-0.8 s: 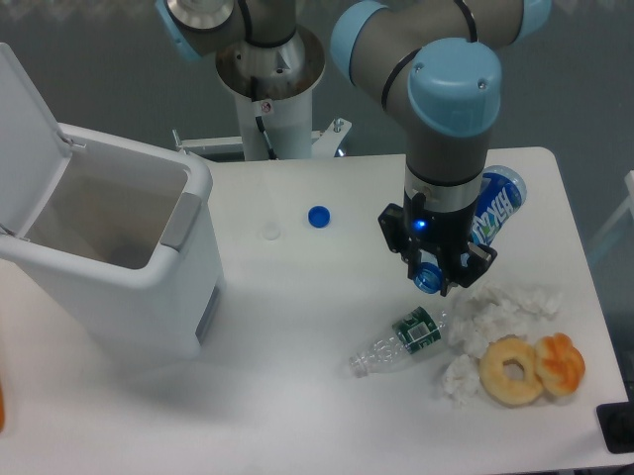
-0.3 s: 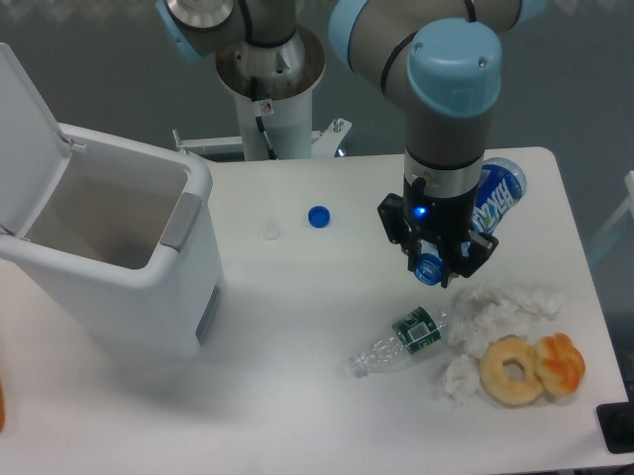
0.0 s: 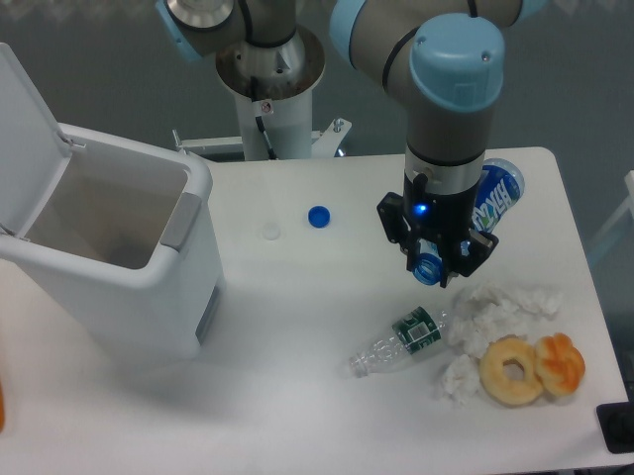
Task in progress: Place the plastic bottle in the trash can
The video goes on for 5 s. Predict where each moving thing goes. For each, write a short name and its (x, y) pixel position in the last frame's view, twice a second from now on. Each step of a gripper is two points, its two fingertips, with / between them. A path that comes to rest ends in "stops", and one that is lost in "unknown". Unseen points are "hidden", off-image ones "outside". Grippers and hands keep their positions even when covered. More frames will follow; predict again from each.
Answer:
blue plastic bottle: (477, 212) (464, 210) (402, 205) (256, 192) (173, 183) (115, 191) (112, 206) hidden hidden hidden hidden
gripper: (422, 294)/(413, 290) (417, 287)/(410, 285) (361, 282)/(355, 280) (206, 269)/(198, 267) (114, 243)/(106, 241) (41, 256)/(30, 253) (35, 295)/outside (46, 290)/outside (273, 319)/(189, 300) (423, 301)/(355, 281) (495, 309)/(441, 280)

